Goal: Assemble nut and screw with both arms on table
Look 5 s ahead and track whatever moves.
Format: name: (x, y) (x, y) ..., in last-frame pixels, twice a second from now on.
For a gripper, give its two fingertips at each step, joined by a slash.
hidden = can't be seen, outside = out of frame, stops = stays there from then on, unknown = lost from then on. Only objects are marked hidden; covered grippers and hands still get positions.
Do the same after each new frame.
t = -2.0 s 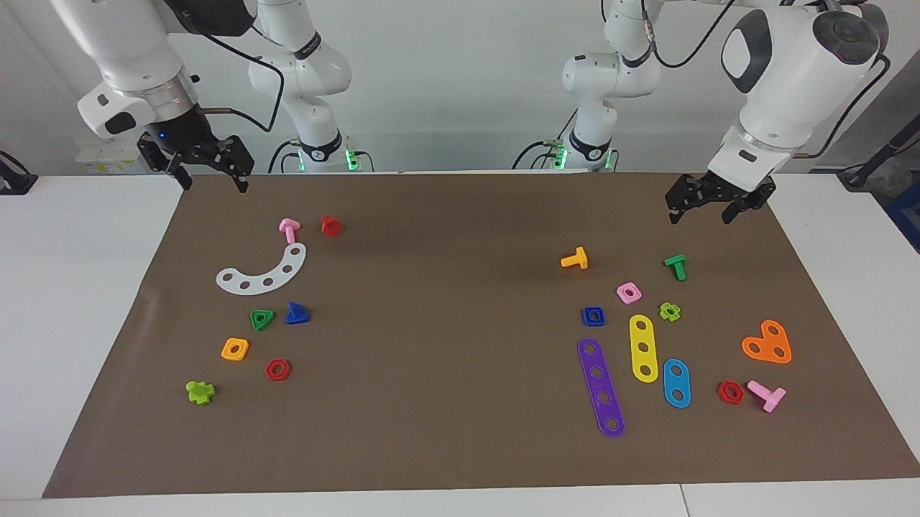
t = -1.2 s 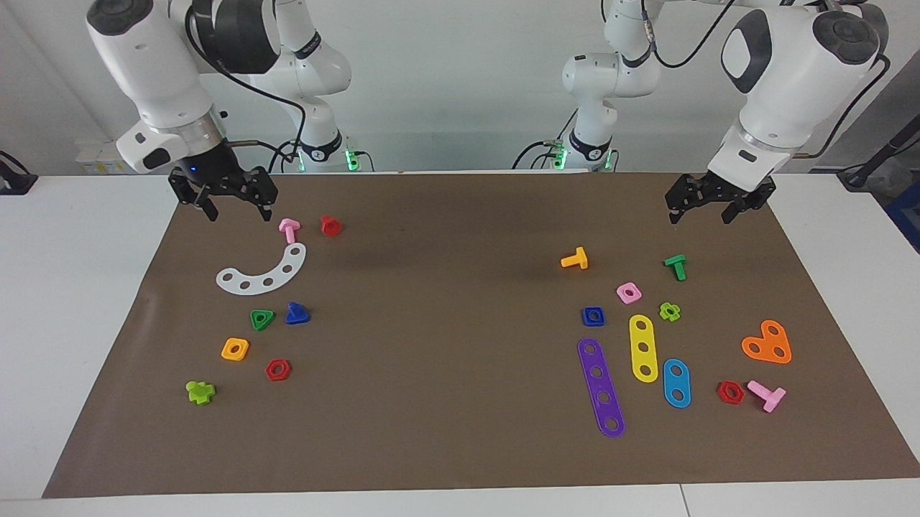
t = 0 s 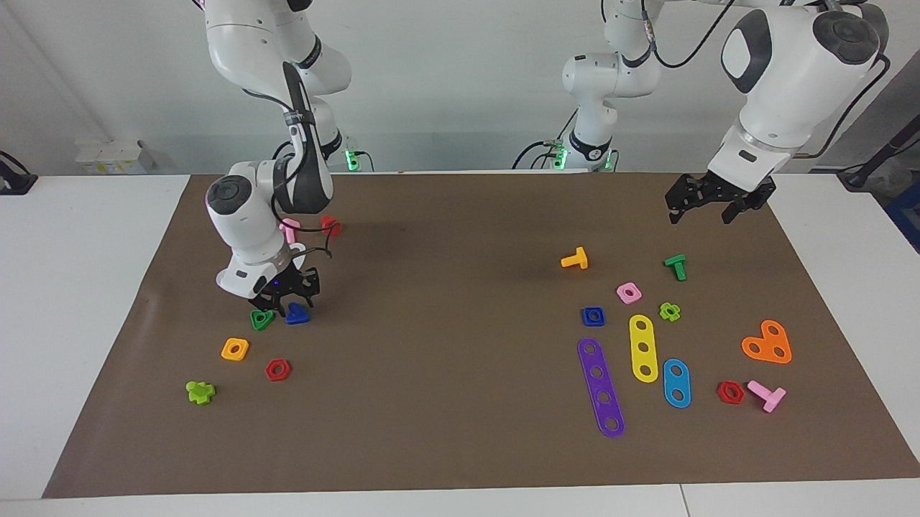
blue triangular-head screw: (296, 313) (296, 313) (298, 313) (332, 311) (416, 305) (459, 311) stops
robot's left gripper: (677, 218)/(726, 217) (677, 218)/(726, 217) (677, 218)/(726, 217) (677, 218)/(726, 217) (677, 218)/(726, 217) (677, 218)/(726, 217) (671, 217)/(720, 216) (648, 244)/(692, 245) (609, 286)/(647, 284) (579, 308)/(612, 307) (578, 309)/(607, 307)
robot's right gripper: (283, 314)/(311, 304) (286, 313)/(300, 308) (291, 311)/(299, 309) (307, 305)/(316, 303) (420, 294)/(429, 294) (455, 308)/(463, 307) (453, 307)/(476, 308) (346, 289)/(392, 294) (208, 234)/(258, 239) (188, 195)/(239, 200) (194, 200)/(244, 204)

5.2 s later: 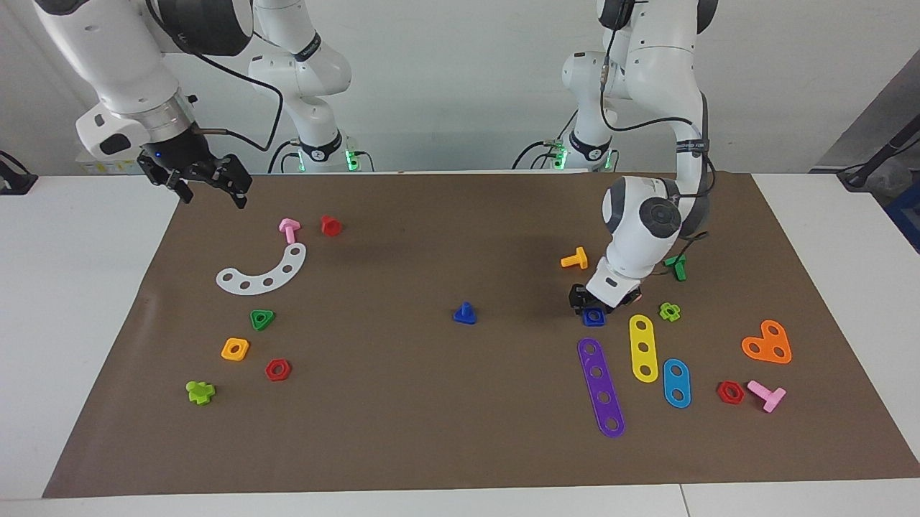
blue square nut: (592, 316) (592, 316) (591, 318) (592, 321) (580, 325) (528, 321) (484, 309) (472, 306) stops
robot's left gripper: (578, 310)/(607, 309) (575, 311)/(600, 310) (580, 311)/(598, 311) (582, 313)/(600, 312) (580, 320)/(600, 320) (510, 313)/(530, 312) (468, 302)/(488, 301) (460, 299)/(480, 298) stops

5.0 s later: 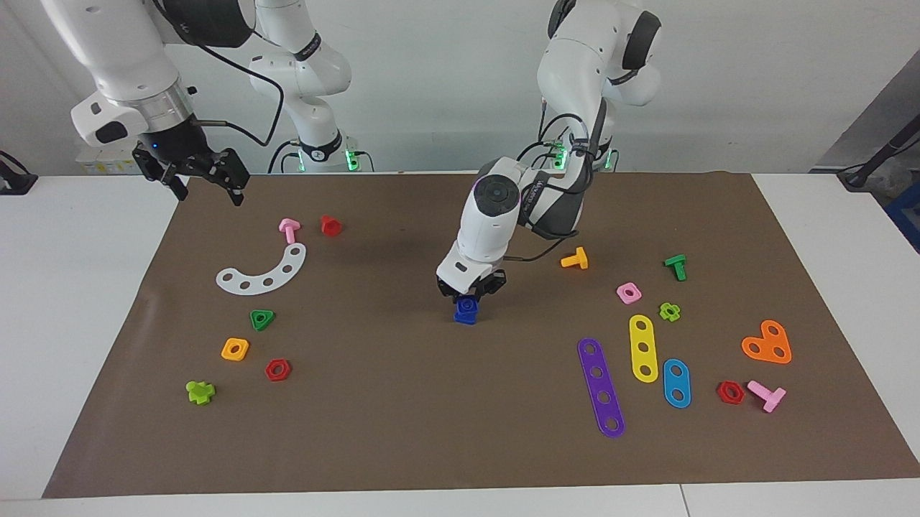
robot's left gripper: (455, 300)/(474, 299) (455, 300)/(474, 298) (456, 303)/(475, 301) (457, 308)/(475, 306) (449, 307)/(488, 303) (534, 329)/(575, 319) (665, 303)/(711, 300) (677, 249)/(726, 248) (679, 236)/(729, 235) stops

